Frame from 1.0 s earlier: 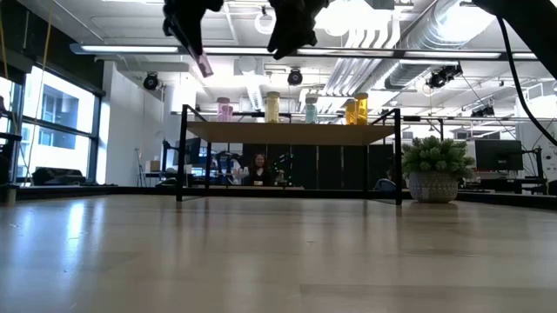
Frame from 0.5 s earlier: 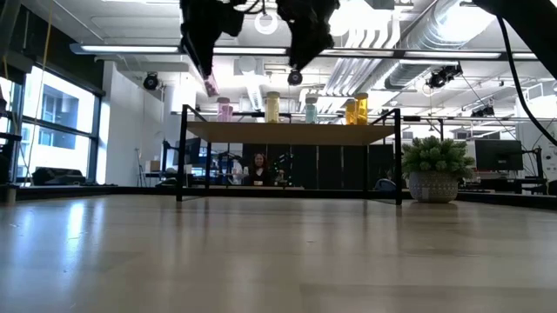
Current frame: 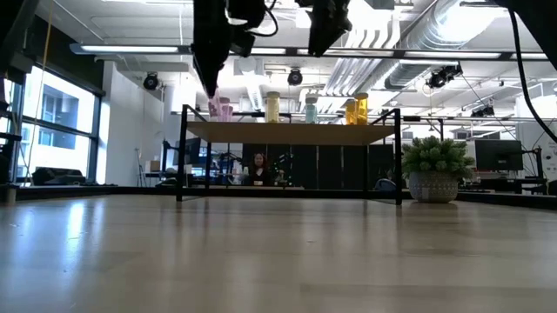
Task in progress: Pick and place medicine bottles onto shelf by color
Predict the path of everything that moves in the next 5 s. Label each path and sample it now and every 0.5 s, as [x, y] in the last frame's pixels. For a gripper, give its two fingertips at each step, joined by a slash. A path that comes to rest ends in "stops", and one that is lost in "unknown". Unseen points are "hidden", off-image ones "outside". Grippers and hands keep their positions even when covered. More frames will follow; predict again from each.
robot's left gripper: [209, 96]/[210, 94] [216, 103]/[215, 102] [216, 102]/[214, 102] [216, 102]/[214, 102] [217, 102]/[214, 101] [215, 102]/[213, 102] [214, 101]/[212, 101] [214, 98]/[211, 99] [217, 79]/[215, 79] [206, 38]/[206, 33] [179, 31]/[179, 23]
robot's right gripper: [310, 55]/[316, 58] [315, 57]/[320, 60] [316, 58]/[321, 60] [318, 58]/[322, 61] [318, 59]/[323, 61] [318, 59]/[323, 61] [318, 59]/[323, 61] [318, 59]/[323, 61] [319, 59]/[323, 61] [325, 49]/[327, 56] [359, 49]/[360, 58]

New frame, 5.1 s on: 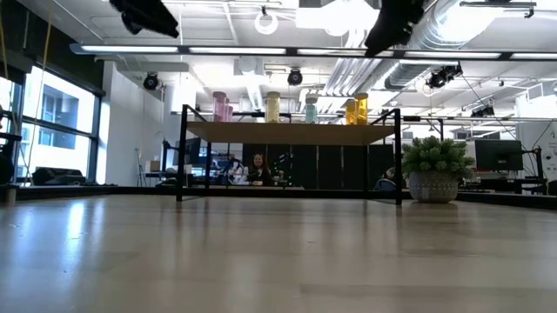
robot's left gripper: [178, 35]/[178, 26] [169, 72]/[166, 61] [160, 92]/[154, 82] [161, 83]/[156, 77] [158, 72]/[153, 64] stops
robot's right gripper: [365, 48]/[365, 58] [382, 57]/[378, 70] [392, 81]/[387, 94] [412, 79]/[405, 93] [427, 76]/[417, 89] [428, 82]/[418, 96] [429, 88]/[419, 101] stops

